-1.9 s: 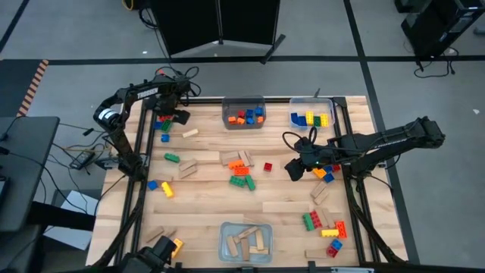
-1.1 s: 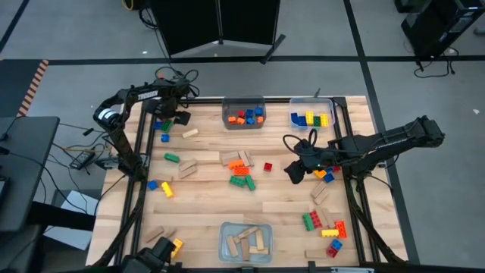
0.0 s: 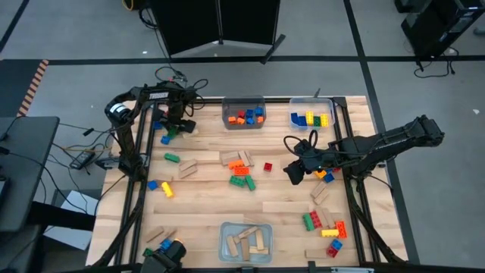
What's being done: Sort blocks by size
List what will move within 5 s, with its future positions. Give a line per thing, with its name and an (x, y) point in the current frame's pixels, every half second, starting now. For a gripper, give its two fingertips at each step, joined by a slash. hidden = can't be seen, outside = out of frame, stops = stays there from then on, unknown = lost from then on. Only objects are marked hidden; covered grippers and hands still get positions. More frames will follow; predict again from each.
long green brick: (173, 132) (174, 130) (175, 126) hidden (237, 113) (258, 113) (280, 114) (289, 111) (295, 107) (302, 102) hidden
robot's left gripper: (171, 133)/(178, 135) (171, 131)/(176, 134) (178, 123)/(184, 126) (215, 119)/(220, 122) (236, 113)/(241, 116) (267, 112)/(271, 116) (284, 116)/(288, 120) (283, 113)/(288, 118) (281, 107)/(287, 115) (264, 92)/(271, 99) (260, 106)/(266, 115)
robot's right gripper: (283, 170)/(288, 166) (285, 174)/(290, 170) (299, 176)/(303, 172) (305, 157)/(310, 154) (284, 147)/(291, 141) (277, 143)/(285, 133) (276, 130)/(286, 122) (280, 122)/(285, 118) (281, 120)/(286, 116) (298, 111)/(303, 109) (313, 118)/(318, 117)

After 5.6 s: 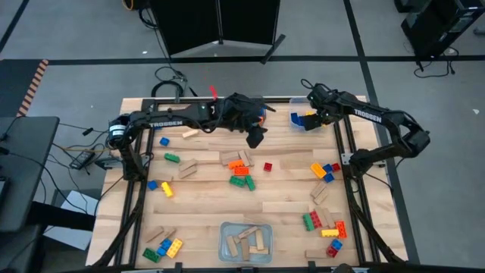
pale wooden block: (190, 133) (190, 133) hidden hidden hidden hidden hidden hidden hidden hidden (269, 142)
robot's left gripper: (261, 120)/(267, 130) (234, 124)/(241, 132) (212, 139)/(216, 149) (193, 149)/(198, 159) (184, 129)/(192, 136) (186, 128)/(191, 137) (187, 130)/(190, 139) (190, 130)/(191, 133) (206, 133)/(208, 137) (232, 134)/(235, 139) (257, 140)/(260, 145)
robot's right gripper: (316, 124)/(323, 121) (315, 122)/(323, 120) (308, 134)/(314, 131) (305, 141)/(311, 138) (301, 141)/(307, 139) (293, 142)/(299, 140) (284, 148)/(290, 147) (281, 150)/(287, 148) (282, 147)/(287, 144) (262, 143)/(265, 139) (262, 147)/(266, 140)

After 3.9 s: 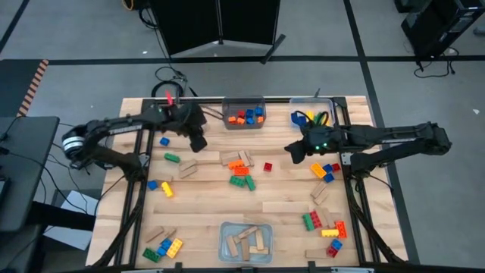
pale wooden block: hidden hidden hidden (269, 142) (270, 144) (269, 155) (265, 168) hidden hidden hidden hidden
robot's left gripper: (201, 131)/(203, 135) (225, 134)/(228, 138) (254, 140)/(256, 144) (262, 141)/(265, 147) (260, 144)/(265, 154) (252, 157)/(254, 167) (216, 163)/(218, 173) (198, 167)/(199, 176) (197, 168)/(198, 177) (198, 168)/(198, 177) (204, 173)/(203, 183)
robot's right gripper: (284, 149)/(289, 146) (265, 143)/(269, 139) (261, 145)/(266, 139) (263, 146)/(266, 141) (264, 147)/(265, 145) (269, 157)/(270, 155) (255, 187)/(257, 185) (247, 240)/(250, 238) (249, 250)/(256, 247) (248, 240)/(254, 235) (276, 203)/(282, 197)

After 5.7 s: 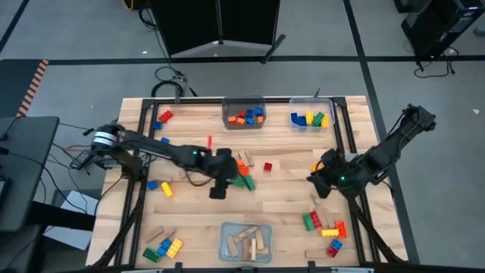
long green brick: (237, 181) hidden hidden hidden hidden hidden hidden (273, 146) (273, 146) hidden hidden
long green brick: (250, 182) (250, 182) (250, 182) (250, 182) (250, 182) (251, 182) (252, 183) (258, 181) stops
robot's left gripper: (234, 173)/(233, 182) (245, 176)/(244, 185) (246, 177)/(244, 188) (244, 176)/(242, 187) (240, 175)/(238, 186) (235, 178)/(234, 186) (242, 172)/(242, 179) (265, 146)/(266, 153) (265, 142)/(267, 149) stops
robot's right gripper: (307, 179)/(311, 175) (313, 179)/(316, 174) (314, 179)/(316, 174) (314, 179)/(316, 174) (313, 179)/(316, 174) (313, 179)/(316, 174) (312, 175)/(314, 169) (302, 150)/(307, 146) (279, 145)/(285, 140) (263, 147)/(268, 141) (263, 146)/(265, 144)

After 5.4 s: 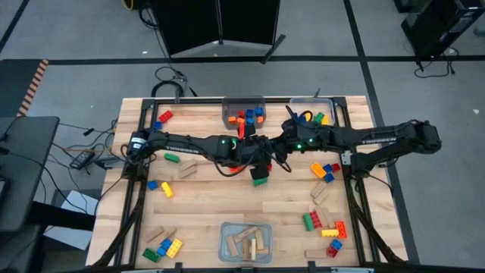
long green brick: hidden hidden hidden (287, 115) hidden hidden hidden (299, 119) stops
robot's left gripper: (262, 141)/(264, 150) (260, 131)/(262, 141) (249, 117)/(250, 130) (234, 110)/(238, 122) (208, 97)/(215, 108) (197, 99)/(205, 109) (198, 98)/(205, 109) (200, 95)/(207, 105) (200, 94)/(208, 104) (201, 91)/(209, 101) (202, 90)/(210, 100)
robot's right gripper: (263, 144)/(265, 142) (265, 138)/(268, 136) (272, 123)/(275, 122) (304, 108)/(309, 108) (306, 105)/(311, 105) (296, 112)/(306, 111) (304, 125)/(314, 126) (308, 158)/(319, 160) (314, 190)/(327, 193) (316, 198)/(329, 200) (313, 202)/(326, 204)

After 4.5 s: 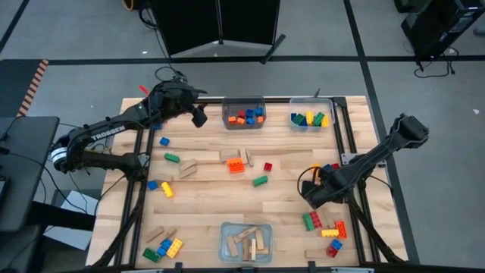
robot's left gripper: (201, 91)/(209, 101) (202, 90)/(210, 100) (202, 88)/(210, 99) (202, 88)/(210, 99) (202, 87)/(210, 98) (204, 94)/(212, 102) (208, 104)/(213, 113) (195, 133)/(195, 146) (183, 150)/(181, 163) (178, 152)/(176, 164) (179, 150)/(176, 162)
robot's right gripper: (316, 198)/(329, 200) (313, 202)/(326, 204) (322, 209)/(334, 211) (321, 203)/(333, 205) (321, 196)/(329, 197) (319, 198)/(325, 197) (323, 201)/(328, 198) (294, 208)/(300, 205) (246, 234)/(252, 232) (242, 250)/(249, 248) (244, 245)/(253, 241)

